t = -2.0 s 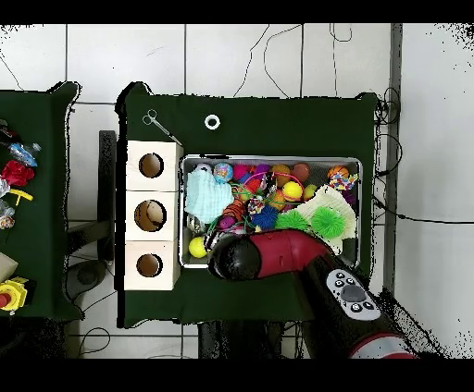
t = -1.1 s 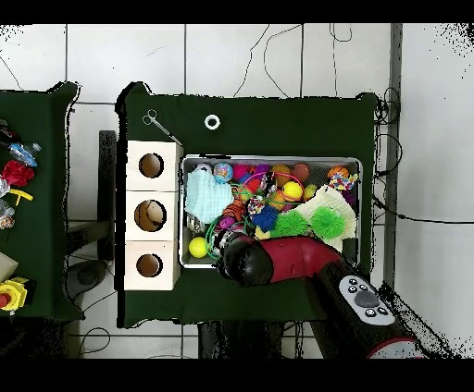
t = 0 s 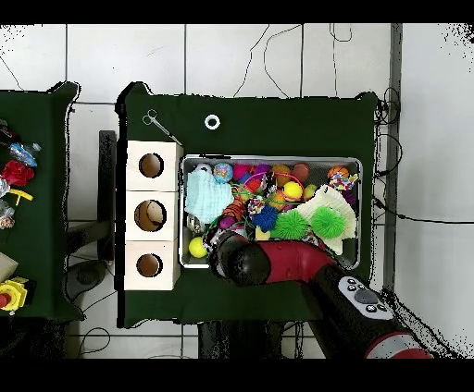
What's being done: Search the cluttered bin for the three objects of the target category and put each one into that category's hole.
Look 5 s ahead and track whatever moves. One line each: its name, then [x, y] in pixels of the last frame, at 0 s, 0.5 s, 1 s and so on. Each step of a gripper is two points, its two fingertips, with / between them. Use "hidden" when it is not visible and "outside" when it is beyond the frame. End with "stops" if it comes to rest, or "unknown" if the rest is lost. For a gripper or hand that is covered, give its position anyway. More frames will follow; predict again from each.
clear capsule ball with blue toy: [208, 240] [203, 241] [201, 241] [197, 241] stops
gripper: [216, 231]/[228, 239] [209, 230]/[219, 238] [209, 228]/[219, 237] [207, 232]/[207, 232] [198, 231]/[198, 231] [199, 244]/[199, 244] [205, 248]/[205, 248] [206, 243]/[218, 252] [217, 243]/[230, 251] [234, 244]/[244, 253] [247, 248]/[255, 259]

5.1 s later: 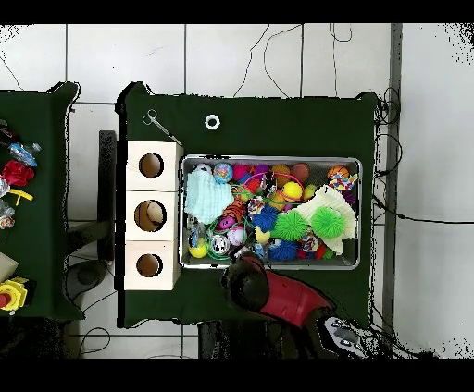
gripper: [247, 248]/[255, 259] [246, 247]/[255, 258] [246, 251]/[255, 263] [248, 245]/[256, 257] [244, 239]/[250, 252] [222, 237]/[227, 251] [220, 236]/[222, 250] [223, 238]/[224, 252] [225, 236]/[227, 250] [221, 231]/[222, 246] [220, 226]/[221, 241]

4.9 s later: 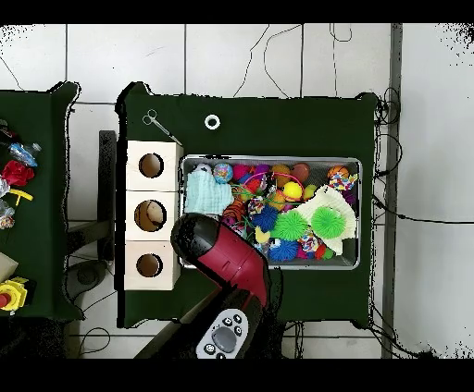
gripper: [220, 227]/[221, 242] [220, 223]/[220, 238] [217, 213]/[216, 228] [216, 200]/[214, 215] [205, 210]/[204, 225] [187, 219]/[187, 235] [198, 225]/[198, 240] [221, 236]/[220, 251] [219, 248]/[219, 263] [214, 246]/[214, 261] [207, 245]/[207, 259]

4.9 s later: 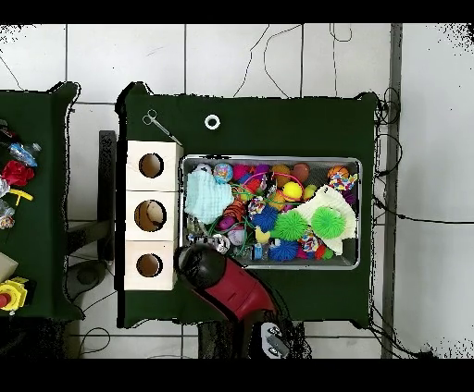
gripper: [207, 245]/[208, 260] [208, 238]/[208, 253] [208, 225]/[208, 239] [205, 230]/[205, 244] [203, 243]/[203, 257] [206, 247]/[207, 261] [210, 253]/[211, 258] [216, 257]/[216, 257] [217, 243]/[219, 257] [214, 247]/[216, 261] [205, 255]/[208, 270]

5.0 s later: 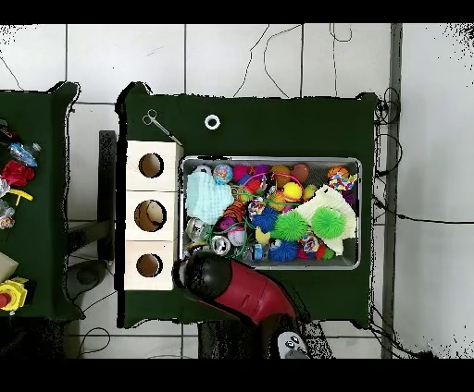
gripper: [205, 256]/[208, 270] [205, 251]/[209, 265] [207, 241]/[209, 256] [202, 239]/[205, 254] [202, 239]/[204, 254] [207, 236]/[209, 251] [205, 241]/[207, 256] [205, 240]/[206, 254] [204, 240]/[205, 254] [194, 257]/[195, 272] [186, 273]/[188, 288]

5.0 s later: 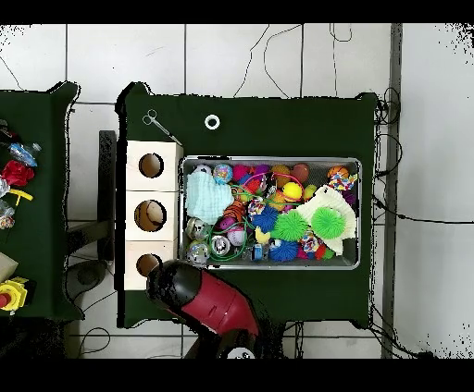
gripper: [186, 273]/[188, 288] [188, 276]/[190, 291] [194, 275]/[196, 290] [202, 266]/[204, 281] [204, 262]/[206, 277] [203, 262]/[205, 277] [201, 262]/[203, 277] [202, 261]/[204, 276] [204, 257]/[206, 272] [204, 253]/[206, 268] [195, 247]/[198, 262]

